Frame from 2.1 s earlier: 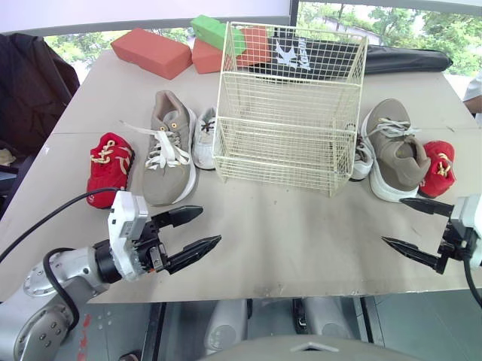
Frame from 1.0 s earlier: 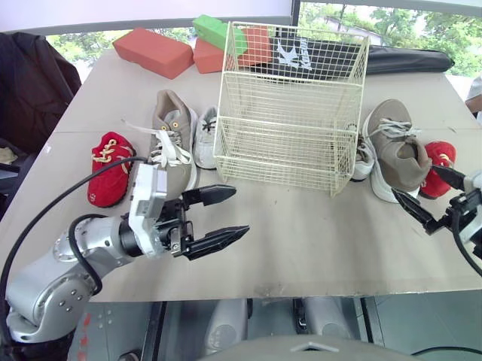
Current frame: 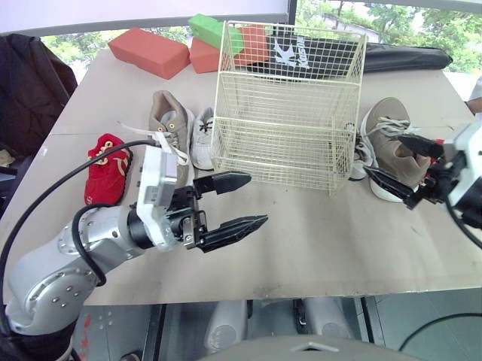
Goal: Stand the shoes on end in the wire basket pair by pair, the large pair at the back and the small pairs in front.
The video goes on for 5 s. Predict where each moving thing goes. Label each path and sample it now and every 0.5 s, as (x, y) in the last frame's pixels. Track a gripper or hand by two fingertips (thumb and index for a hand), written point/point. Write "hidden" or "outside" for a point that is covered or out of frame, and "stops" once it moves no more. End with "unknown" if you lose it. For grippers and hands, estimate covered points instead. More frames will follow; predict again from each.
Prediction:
cream wire basket: (288, 106) (287, 105) (286, 105) (284, 106) (285, 107) (283, 107) (278, 108) stops
large taupe sneaker: (394, 149) (394, 149) (395, 149) (395, 149) (396, 149) (393, 147) (385, 144) (411, 102) (426, 50) (321, 64) (290, 124)
left gripper: (252, 178)/(268, 217) (243, 189)/(264, 228) (235, 200)/(261, 239) (235, 194)/(259, 234) (252, 185)/(270, 227) (265, 181)/(278, 223) (263, 182)/(276, 222) (260, 168)/(275, 205) (230, 122)/(239, 146) (124, 31)/(108, 16) (174, 101)/(169, 99)
right gripper: (397, 138)/(363, 167) (353, 153)/(335, 172) (309, 168)/(307, 178) (305, 163)/(305, 178) (372, 133)/(347, 162) (418, 147)/(381, 166) (415, 154)/(393, 164) (439, 120)/(426, 128) (463, 75)/(452, 85) (414, 66)/(403, 70) (372, 104)/(354, 103)

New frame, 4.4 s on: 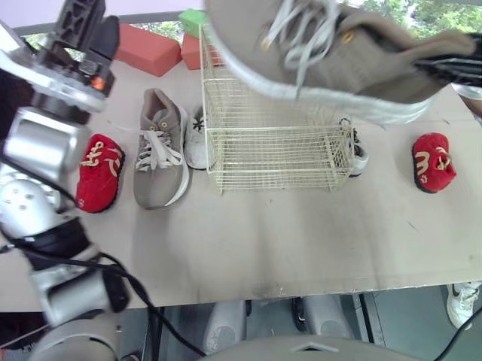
cream wire basket: (276, 107) (277, 105) (277, 103) (275, 103) (276, 103) (280, 103) (284, 102) (287, 102) (287, 102) (285, 102) (289, 100)
large taupe sneaker: (328, 53) (296, 112) (265, 171) (256, 179) (259, 189) (268, 157) (278, 115) (291, 90) (308, 75) (335, 4) (334, 32)
large taupe sneaker: (161, 151) (159, 150) (158, 150) (157, 149) (158, 149) (161, 148) (164, 147) (167, 146) (168, 146) (166, 146) (170, 144)
small white shoe: (350, 149) (352, 149) (354, 148) (352, 147) (352, 147) (354, 148) (356, 149) stops
small white shoe: (200, 138) (199, 137) (198, 136) (197, 135) (199, 135) (201, 135) (204, 134) (207, 134) stops
left gripper: (114, 17)/(96, 0) (164, 87)/(157, 82) (214, 157)/(217, 165) (230, 149)/(233, 173) (235, 165)/(239, 181) (241, 151)/(245, 162) (247, 129)/(252, 138) (245, 112)/(258, 121) (235, 106)/(261, 123) (234, 129)/(262, 150) (224, 129)/(254, 149)
right gripper: (422, 59)/(413, 64) (381, 97)/(364, 96) (340, 135)/(315, 129) (334, 141)/(307, 134) (332, 147)/(304, 141) (324, 133)/(299, 135) (316, 114)/(293, 125) (314, 102)/(299, 116) (330, 84)/(324, 91) (369, 0)/(361, 0) (357, 0)/(352, 6)

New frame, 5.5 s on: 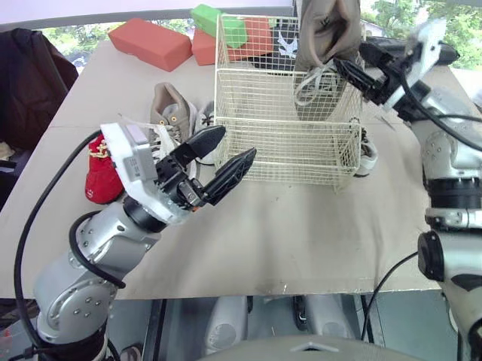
large taupe sneaker: (326, 50) (324, 57) (319, 59) (318, 59) (319, 59) (317, 59) (317, 59) (322, 60) stops
large taupe sneaker: (170, 144) (172, 144) (168, 145) (167, 146) (168, 145) (167, 146) (167, 146) (173, 145) (171, 145) (155, 124) (143, 62)
left gripper: (225, 129)/(256, 150) (240, 138)/(266, 162) (276, 156)/(296, 190) (291, 162)/(307, 199) (291, 163)/(305, 200) (288, 164)/(302, 200) (236, 143)/(251, 160) (156, 145)/(160, 142) (167, 145)/(168, 140) (148, 131)/(146, 124) (136, 79)/(130, 69)
right gripper: (359, 47)/(334, 60) (407, 41)/(374, 63) (458, 123)/(417, 139) (469, 156)/(426, 167) (451, 156)/(409, 166) (436, 154)/(395, 161) (388, 116)/(357, 140) (325, 134)/(319, 197) (327, 141)/(316, 200) (324, 135)/(311, 190) (315, 125)/(299, 176)

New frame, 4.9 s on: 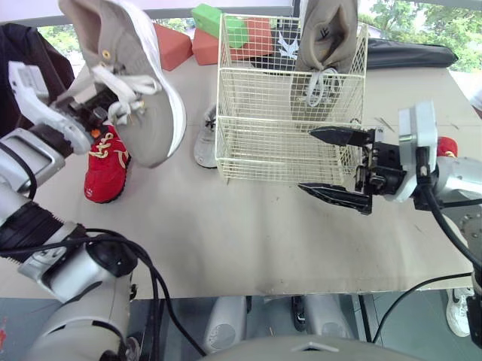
large taupe sneaker: (132, 75) (188, 8) (252, 6) (264, 42) (264, 57) (263, 58) stops
small white shoe: (361, 151) (361, 151) (361, 152) (357, 151) (357, 152) (357, 152) (357, 152) (356, 152) (358, 151) (377, 148) (383, 190)
left gripper: (127, 96)/(120, 86) (175, 9)/(167, 2) (238, 2)/(245, 0) (228, 21)/(255, 40) (229, 70)/(258, 89) (248, 107)/(271, 132) (270, 141)/(286, 174) (292, 174)/(300, 215) (285, 172)/(296, 213) (280, 167)/(293, 207) (284, 156)/(291, 193)
right gripper: (310, 132)/(297, 185) (335, 98)/(307, 142) (365, 94)/(326, 135) (381, 105)/(340, 143) (403, 135)/(363, 161) (423, 148)/(384, 166) (442, 154)/(404, 168) (461, 161)/(423, 169) (395, 156)/(374, 163) (388, 157)/(370, 161) (408, 202)/(391, 188)

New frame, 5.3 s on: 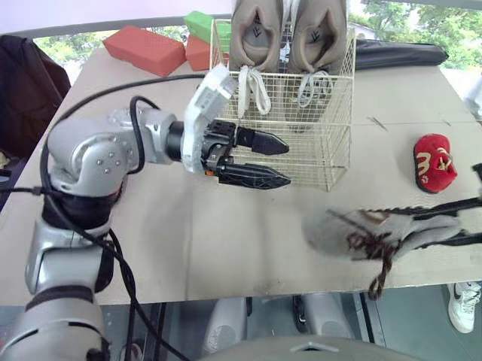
large taupe sneaker: (317, 61) (319, 57) (322, 56) (324, 57) (326, 58) (327, 58) (323, 58) (321, 59) (323, 58) stops
large taupe sneaker: (255, 59) (255, 55) (258, 54) (260, 55) (263, 55) (265, 56) (261, 56) stops
small white shoe: (377, 234) (289, 201) (274, 192) (269, 138) (264, 84) (287, 46) (322, 51) (318, 71) (317, 79) (317, 87) (315, 99)
left gripper: (289, 149)/(291, 181) (285, 177)/(283, 203) (265, 181)/(272, 194) (256, 129)/(266, 141) (248, 78)/(261, 87) (265, 41)/(283, 48) (298, 48)/(318, 57) (286, 84)/(304, 98) (263, 109)/(282, 130) (239, 134)/(259, 161) (223, 149)/(244, 179)
right gripper: (414, 245)/(401, 215) (344, 193)/(316, 171) (326, 199)/(307, 141) (332, 174)/(310, 157) (338, 150)/(314, 172) (346, 136)/(318, 181) (355, 113)/(322, 151) (354, 76)/(321, 105) (346, 80)/(322, 102) (339, 85)/(323, 98) (336, 96)/(320, 112)

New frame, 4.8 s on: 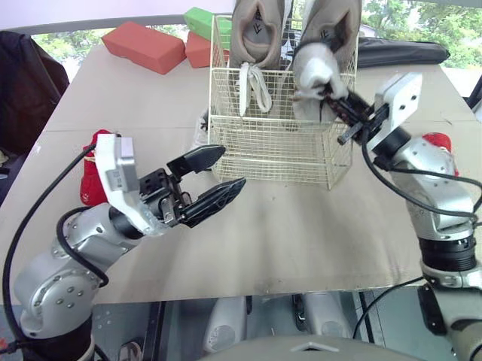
cream wire basket: (282, 100) (285, 102) (287, 102) (284, 102) (276, 102) (293, 103) (294, 102) (298, 102) (297, 103) (288, 104) (288, 104)
large taupe sneaker: (325, 58) (328, 59) (331, 59) (327, 59) (317, 59) (337, 59) (339, 59) (343, 58) (342, 59) (331, 61) (331, 61)
large taupe sneaker: (257, 56) (261, 57) (264, 57) (261, 57) (252, 58) (270, 57) (270, 56) (276, 56) (277, 57) (265, 59) (264, 60)
small white shoe: (316, 92) (313, 110) (316, 110) (313, 110) (305, 109) (321, 111) (322, 111) (325, 109) (324, 110) (316, 112) (315, 112)
small white shoe: (206, 138) (209, 139) (210, 139) (209, 139) (202, 141) (213, 138) (215, 138) (193, 39) (233, 52) (255, 92) (253, 105)
left gripper: (225, 149)/(246, 180) (221, 150)/(242, 178) (244, 155)/(268, 180) (288, 160)/(307, 195) (215, 141)/(235, 152) (193, 130)/(196, 126) (210, 143)/(209, 140) (172, 24)/(165, 23) (208, 48)/(210, 53) (229, 94)/(240, 107) (230, 130)/(245, 152)
right gripper: (334, 87)/(324, 96) (339, 109)/(313, 136) (378, 122)/(347, 147) (438, 161)/(394, 168) (366, 167)/(337, 200) (327, 156)/(311, 214) (331, 162)/(309, 215) (346, 140)/(319, 188) (353, 137)/(322, 184) (356, 140)/(323, 188) (359, 147)/(327, 188)
bystander's hand: outside outside outside (51, 120)/(50, 130) (47, 125)/(45, 134) (62, 116)/(60, 126) outside outside outside outside (11, 38)/(4, 43)

